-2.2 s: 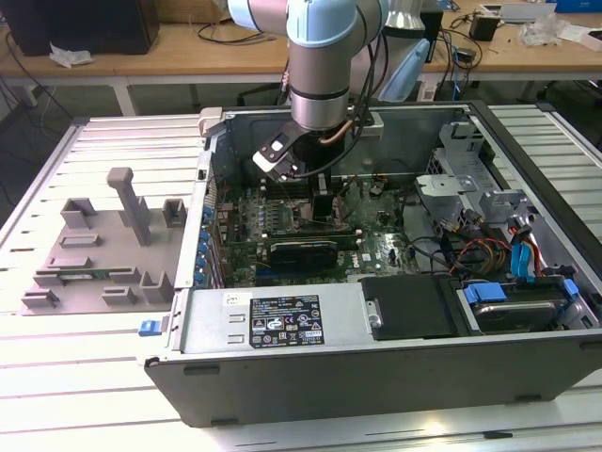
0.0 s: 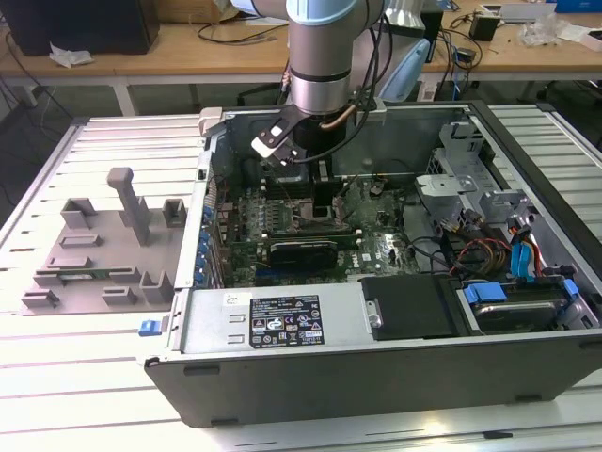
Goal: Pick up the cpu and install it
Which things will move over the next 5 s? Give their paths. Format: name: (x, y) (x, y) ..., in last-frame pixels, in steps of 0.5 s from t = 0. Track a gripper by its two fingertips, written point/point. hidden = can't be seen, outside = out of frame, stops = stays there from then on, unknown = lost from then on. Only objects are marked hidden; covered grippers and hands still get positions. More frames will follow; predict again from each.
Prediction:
gripper: (320, 217)/(316, 196) (319, 215)/(317, 201) (318, 210)/(317, 206) (318, 208)/(318, 208) (318, 211)/(318, 211) (318, 212)/(318, 212) (318, 213)/(318, 213) (318, 214)/(317, 214) (318, 214)/(317, 214) (318, 214)/(318, 214) (318, 209)/(318, 208)

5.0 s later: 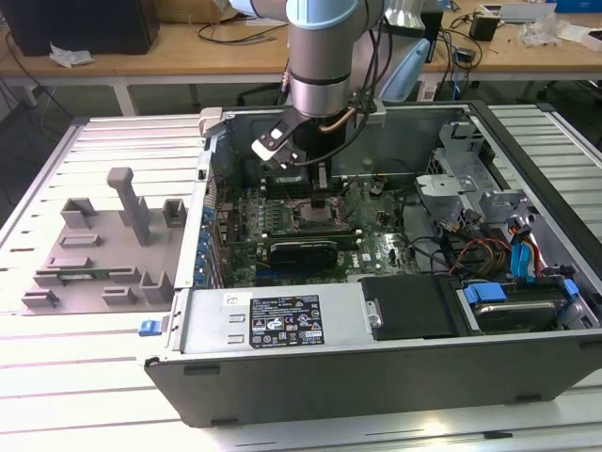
gripper: (318, 209)/(318, 208) (318, 201)/(318, 200) (319, 194)/(319, 194) (319, 194)/(319, 194) (319, 194)/(319, 194) (319, 193)/(319, 193) (319, 186)/(319, 186) (319, 184)/(319, 184) (326, 184)/(326, 184) (338, 183)/(338, 183) (355, 183)/(355, 183)

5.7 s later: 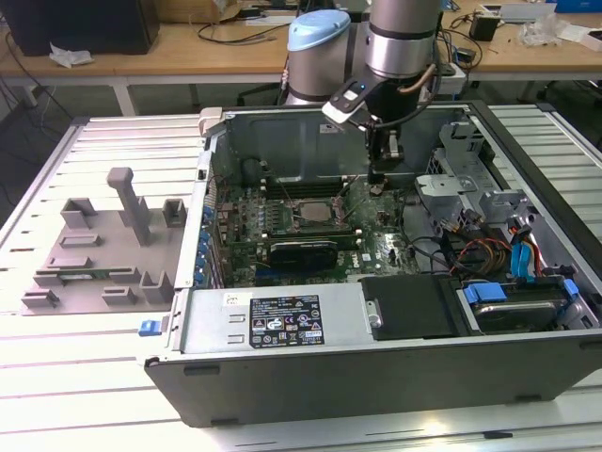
metal CPU socket cover: (350, 198) (347, 198) (344, 198) (342, 198) (338, 199) (332, 202) (326, 206) (320, 210) stops
gripper: (374, 185)/(374, 185) (375, 192)/(375, 192) (371, 192)/(371, 192) (364, 193)/(364, 192) (354, 193)/(354, 193) (344, 194)/(344, 193) (342, 194)/(342, 193) (340, 194)/(340, 194) (336, 196)/(336, 196) (328, 198)/(328, 197) (328, 197)/(328, 197)

